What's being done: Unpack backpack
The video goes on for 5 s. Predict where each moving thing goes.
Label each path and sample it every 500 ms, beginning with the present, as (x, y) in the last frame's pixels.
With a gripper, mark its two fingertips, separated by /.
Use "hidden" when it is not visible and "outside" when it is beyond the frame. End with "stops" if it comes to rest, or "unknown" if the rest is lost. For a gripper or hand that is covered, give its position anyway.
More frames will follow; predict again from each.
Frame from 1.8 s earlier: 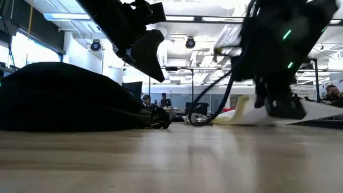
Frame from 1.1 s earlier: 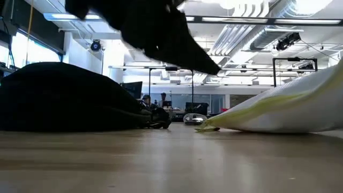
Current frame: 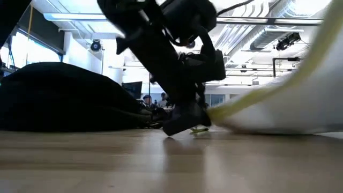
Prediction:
white mesh pouch with yellow zipper: (292, 99) (257, 99) (241, 103) (245, 114) (244, 119) (251, 124) (254, 125) (236, 123) stops
robot's left gripper: (209, 121)/(209, 122) (165, 71)/(165, 72) (167, 62)/(167, 64) (171, 66)/(171, 75) (169, 104)/(168, 111) (183, 128)/(183, 129) (190, 122)/(190, 122) (187, 121)/(187, 121) (188, 109)/(185, 121) (195, 127)/(189, 142) (212, 123)/(209, 132)
robot's right gripper: outside (309, 81)/(309, 81) (314, 97)/(314, 96) (315, 83)/(315, 74) (302, 88)/(307, 78) (277, 12)/(279, 11) (270, 104)/(267, 94) (259, 129)/(259, 119) (269, 110)/(270, 100) (268, 107)/(268, 97) (268, 107)/(268, 97)

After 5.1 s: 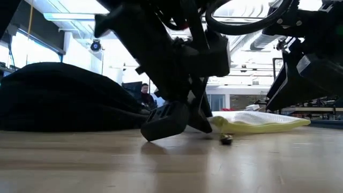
white mesh pouch with yellow zipper: (236, 122) (227, 111) (220, 102) (220, 102) (220, 102) (220, 102) (221, 102) (221, 103) (221, 103) stops
small pink box: hidden hidden (217, 101) (217, 101) (217, 101) (217, 101) (218, 101) (217, 102) (217, 102) (212, 104) (205, 107)
small gray box: hidden hidden (190, 105) (190, 105) (190, 105) (190, 105) (190, 105) (190, 106) (190, 106) (186, 106) (181, 107)
robot's left gripper: (210, 126)/(208, 132) (196, 87)/(196, 87) (194, 74)/(194, 74) (193, 73)/(193, 73) (194, 73)/(194, 73) (194, 73)/(194, 73) (194, 73)/(194, 73) (195, 77)/(195, 77) (196, 76)/(196, 76) (191, 72)/(191, 72) (189, 74)/(189, 74)
robot's right gripper: (268, 107)/(268, 97) (258, 34)/(263, 29) (249, 50)/(253, 46) (222, 57)/(227, 48) (211, 77)/(216, 72) (217, 96)/(220, 89) (207, 94)/(212, 88) (204, 92)/(209, 88) (217, 87)/(217, 87) (257, 88)/(257, 88) (266, 86)/(266, 86)

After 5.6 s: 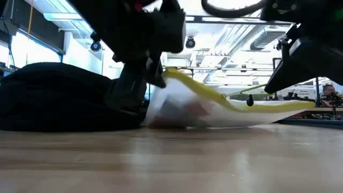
white mesh pouch with yellow zipper: (219, 107) (228, 116) (228, 116) (234, 116) (235, 114) (236, 118) (237, 120) (237, 121) stops
small pink box: (198, 110) hidden hidden hidden (213, 119) (208, 122) (205, 123) (206, 124) (211, 125) (215, 125) (215, 125)
small gray box: (174, 107) hidden hidden hidden hidden (181, 123) (181, 123) hidden hidden hidden hidden
robot's left gripper: (165, 84)/(165, 84) (156, 106)/(156, 106) (155, 110)/(155, 110) (162, 111)/(162, 111) (171, 91)/(169, 100) (173, 54)/(173, 67) (171, 86)/(171, 96) (175, 108)/(176, 115) (180, 119)/(181, 126) (181, 122)/(182, 129) (181, 123)/(181, 130)
robot's right gripper: (267, 90)/(267, 90) (292, 109)/(292, 109) (327, 92)/(327, 92) outside (329, 91)/(331, 84) (264, 90)/(267, 83) (242, 107)/(244, 100) (243, 111)/(245, 111) (236, 123)/(238, 124) (246, 130)/(248, 131) (242, 128)/(246, 128)

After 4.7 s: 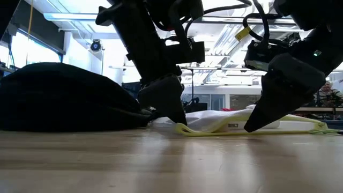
white mesh pouch with yellow zipper: (238, 123) (238, 122) (238, 122) (237, 120) (234, 119) (232, 116) (229, 112) (226, 113) (224, 114) (222, 115) (221, 116)
small pink box: (215, 125) (215, 125) (216, 125) (214, 125) (209, 124) (207, 124) (198, 123) (192, 123) (186, 123) stops
small gray box: hidden hidden hidden hidden (183, 123) (183, 122) (178, 122) (175, 121) (172, 121) stops
long white box: (245, 123) (245, 123) (245, 123) (244, 122) (242, 122) (240, 121) (238, 121) (235, 121) (232, 121) (229, 121) (228, 121)
robot's left gripper: (181, 122)/(181, 129) (178, 124)/(178, 131) (178, 124)/(178, 128) (178, 124)/(178, 126) (178, 83)/(178, 83) (202, 104)/(202, 105) (189, 105)/(190, 109) (173, 94)/(174, 98) (168, 97)/(169, 100) stops
robot's right gripper: (245, 130)/(248, 130) (232, 114)/(233, 117) (252, 132)/(254, 132) (246, 107)/(250, 106) (250, 113)/(252, 112) (222, 107)/(228, 105) (202, 101)/(206, 99) (193, 118)/(200, 114) (183, 113)/(193, 111) (180, 120)/(189, 117) (177, 131)/(185, 126)

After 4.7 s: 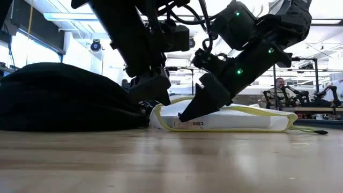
white mesh pouch with yellow zipper: (223, 115) (220, 116) (221, 117) (223, 119) (223, 120) (223, 120) (223, 120) (224, 119) (225, 115) (218, 112) (204, 114)
black backpack: (72, 99) (72, 99) (72, 99) (72, 99) (72, 99) (72, 99) (72, 99) (72, 99) (72, 99) (70, 98) (64, 98)
small pink box: (182, 123) (185, 123) (185, 123) (221, 86) (246, 86) (264, 113) hidden hidden hidden hidden (266, 121)
long white box: (229, 121) (228, 122) (228, 122) (229, 121) (229, 121) (229, 121) (229, 121) (230, 121) (233, 121) (230, 121) (215, 120)
crumpled black and gray packet: hidden hidden hidden (186, 118) (186, 118) (186, 118) (186, 118) (186, 119) (187, 119) hidden (170, 125)
robot's left gripper: (168, 98)/(169, 102) (168, 99)/(169, 102) (165, 99)/(166, 103) (156, 101)/(157, 105) (159, 107)/(159, 111) (165, 108)/(165, 111) (166, 108)/(166, 111) (166, 112)/(167, 115) (177, 95)/(177, 95) (178, 95)/(178, 95) (159, 110)/(159, 110)
robot's right gripper: (182, 122)/(189, 119) (176, 139)/(184, 133) (179, 136)/(182, 134) (213, 100)/(210, 100) (254, 91)/(263, 90) (258, 118)/(268, 117) (243, 111)/(262, 108) (221, 71)/(235, 78) (223, 93)/(221, 99) (181, 116)/(181, 109) (161, 118)/(164, 114)

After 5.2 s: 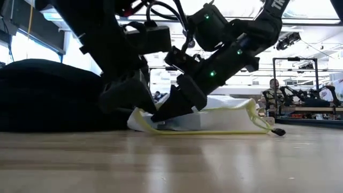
white mesh pouch with yellow zipper: (198, 115) (193, 115) (188, 115) (194, 115) (206, 115) (216, 115) (216, 115) (216, 115) (217, 115) (222, 111) (228, 107)
long white box: (209, 120) (204, 119) (199, 118) (213, 118) (239, 120) (261, 122) (261, 122) (261, 122) (261, 122) (265, 122) (270, 122)
crumpled black and gray packet: (170, 125) (168, 124) hidden hidden hidden (210, 120) (207, 122) (206, 123) (207, 123) (212, 123) (220, 123)
robot's left gripper: (155, 109)/(155, 109) (152, 93)/(152, 93) (150, 93)/(150, 93) (145, 93)/(145, 93) (144, 94)/(144, 94) (143, 97)/(143, 97) (143, 99)/(143, 99) (144, 99)/(144, 99) (145, 99)/(145, 99) (147, 99)/(147, 99) (174, 84)/(174, 84)
robot's right gripper: (153, 122)/(157, 117) (141, 116)/(147, 112) (131, 137)/(138, 131) (146, 136)/(147, 133) (203, 123)/(200, 120) (197, 37)/(198, 36) (253, 102)/(256, 99) (282, 117)/(287, 114) (266, 116)/(276, 108) (236, 41)/(236, 58) (218, 96)/(224, 95)

